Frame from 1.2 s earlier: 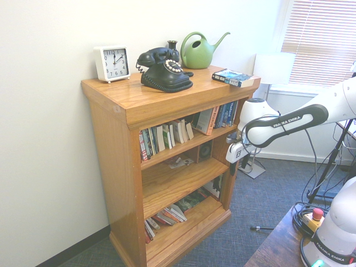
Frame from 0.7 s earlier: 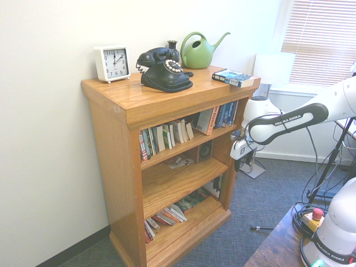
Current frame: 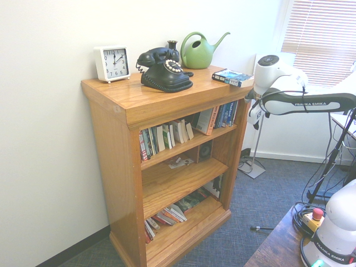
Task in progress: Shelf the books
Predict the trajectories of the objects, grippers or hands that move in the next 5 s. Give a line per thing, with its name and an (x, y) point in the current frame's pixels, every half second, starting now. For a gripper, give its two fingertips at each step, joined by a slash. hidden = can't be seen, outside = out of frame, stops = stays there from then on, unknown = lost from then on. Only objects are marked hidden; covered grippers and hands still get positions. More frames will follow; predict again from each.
blue paperback book: (234, 78) (234, 78) (234, 78) (234, 78) hidden hidden hidden hidden hidden (241, 70) (244, 87)
robot gripper: (256, 130)/(265, 120) (252, 116)/(259, 103) (248, 103)/(253, 87) (244, 92)/(248, 74) (239, 90)/(242, 72) (237, 88)/(239, 72) (237, 86)/(239, 74) (237, 84)/(238, 77) (238, 82)/(240, 76) (243, 78)/(246, 72) (247, 92)/(251, 87)

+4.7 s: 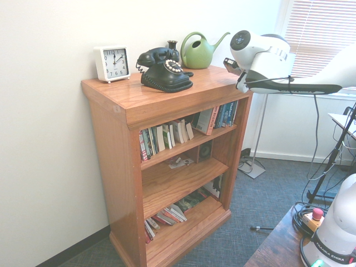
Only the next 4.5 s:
blue paperback book: (241, 70) (246, 98) (235, 122) (219, 132) (212, 132) (207, 130) (202, 129) (200, 128) stops
robot gripper: (245, 76)/(249, 71) (248, 102)/(253, 98) (238, 126)/(242, 122) (222, 136)/(226, 133) (214, 135)/(219, 132) (208, 134)/(213, 131) (203, 133)/(208, 129) (201, 132)/(206, 129) (198, 132)/(206, 127) (196, 132)/(206, 126)

